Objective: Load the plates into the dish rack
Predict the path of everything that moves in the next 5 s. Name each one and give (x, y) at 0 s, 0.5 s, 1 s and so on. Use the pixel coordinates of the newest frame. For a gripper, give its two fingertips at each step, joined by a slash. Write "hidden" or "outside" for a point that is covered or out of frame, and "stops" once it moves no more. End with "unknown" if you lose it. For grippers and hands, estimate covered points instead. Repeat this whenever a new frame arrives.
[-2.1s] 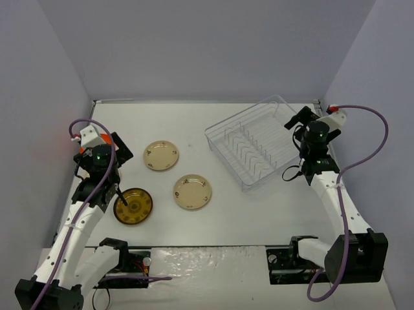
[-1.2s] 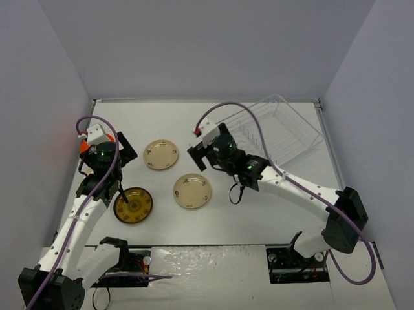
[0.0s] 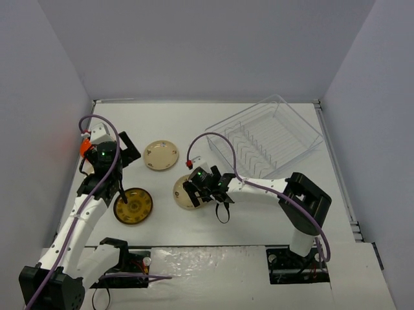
beige floral plate: (192, 192) (192, 192) (188, 193) (185, 188) (182, 170) (200, 136) (242, 111) (244, 118) (243, 124) (241, 129) (239, 133)
robot's right gripper: (198, 197)/(215, 187) (204, 189)/(216, 187) (205, 188)/(207, 187) (202, 182)/(203, 181) (197, 162)/(197, 162) (218, 98)/(218, 98) (242, 94)/(242, 94) (238, 108)/(238, 108) (236, 112)/(236, 112) (228, 126)/(228, 126) (232, 129)/(232, 129)

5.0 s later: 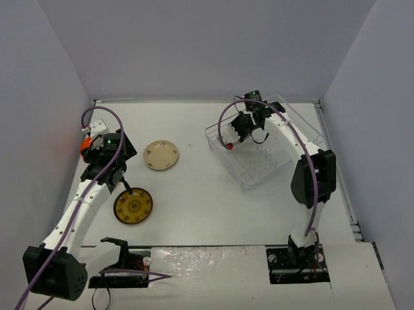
beige floral plate: (161, 156) (161, 156) (161, 156) (161, 156) (161, 156) (161, 156) (161, 156) (161, 156) (161, 156) (157, 153) (173, 136)
robot's left gripper: (103, 159)/(124, 147) (102, 159)/(123, 146) (102, 158)/(124, 146) (107, 155)/(128, 143) (113, 155)/(134, 144) (118, 157)/(139, 147) (118, 160)/(138, 150) (114, 160)/(134, 148) (113, 160)/(133, 149) stops
robot's right gripper: (232, 128)/(232, 128) (236, 132)/(231, 126) (232, 122)/(225, 101) (209, 85)/(225, 69) (197, 111)/(218, 107) (191, 118)/(210, 114) (161, 139)/(181, 133) (165, 151)/(183, 146) (169, 151)/(177, 150) (172, 148)/(172, 148) (184, 124)/(184, 124)

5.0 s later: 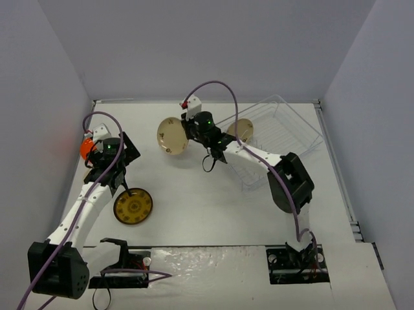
beige floral plate: (173, 136) (224, 103) (267, 119) (265, 134) (255, 125) (249, 125) (241, 130) (241, 130) (247, 125) (248, 127) (249, 130)
robot's left gripper: (110, 160)/(130, 148) (104, 163)/(124, 150) (103, 165)/(123, 152) (101, 163)/(121, 149) (99, 163)/(119, 149) (97, 164)/(116, 149) stops
robot's right gripper: (184, 124)/(184, 124) (229, 93)/(229, 93) (261, 107)/(261, 107) (255, 124)/(255, 124) (244, 115)/(244, 115) (239, 118)/(239, 118) (230, 123)/(230, 123) (230, 121)/(230, 121) (240, 112)/(240, 112) (242, 117)/(242, 117) (240, 125)/(240, 125)

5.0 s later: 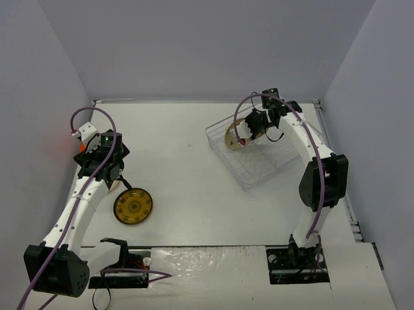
beige floral plate: (249, 130) (247, 133) (243, 137) stops
robot's left gripper: (96, 164)/(115, 149) (96, 164)/(115, 149) (96, 164)/(115, 149) (95, 164)/(115, 148) (99, 151)/(120, 137) (105, 150)/(126, 137) (94, 165)/(114, 150) (95, 170)/(114, 155) (97, 170)/(116, 155) stops
robot's right gripper: (240, 126)/(240, 126) (238, 130)/(238, 130) (234, 134)/(233, 131) (235, 134)/(226, 114) (229, 73)/(250, 56) (209, 77)/(226, 73) (155, 144)/(171, 135) (151, 189)/(165, 180) (149, 196)/(159, 190) (145, 200)/(151, 197) (146, 198)/(149, 197)

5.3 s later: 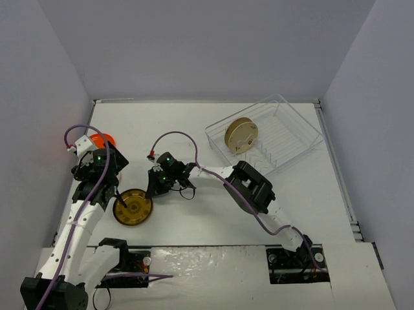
dark yellow patterned plate: (133, 207) (151, 187) (197, 123) (247, 114) (262, 123) (257, 130) (253, 135) (250, 136) (253, 129) (252, 131) (251, 135)
robot's right gripper: (149, 197)/(149, 197) (165, 176)/(165, 176) (207, 100)/(207, 100) (254, 100)/(254, 100) (260, 114)/(260, 114) (251, 121)/(251, 121) (245, 125)/(245, 125) (243, 127)/(243, 127) (250, 115)/(250, 115) (249, 119)/(249, 119) (246, 125)/(246, 125)

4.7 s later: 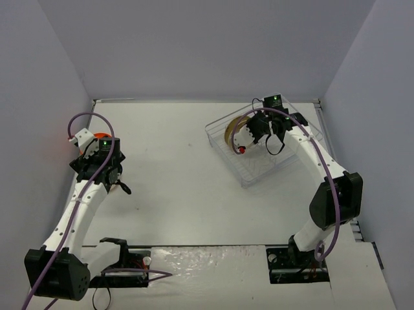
dark yellow patterned plate: (251, 132) (250, 136) (249, 139) stops
robot's left gripper: (90, 172)/(110, 156) (90, 172)/(110, 156) (90, 172)/(110, 156) (90, 172)/(109, 156) (91, 172)/(110, 156) (98, 169)/(116, 154) (106, 165)/(125, 157) (111, 168)/(122, 165) (109, 170)/(117, 167) (114, 167)/(116, 167) (114, 171)/(115, 171)
robot's right gripper: (247, 122)/(247, 122) (246, 128)/(246, 128) (243, 133)/(243, 133) (245, 142)/(239, 132) (239, 135)/(233, 113) (201, 102)/(218, 90) (190, 131)/(207, 124) (193, 141)/(210, 134) (193, 141)/(210, 135) (194, 142)/(211, 136) (197, 143)/(215, 136)

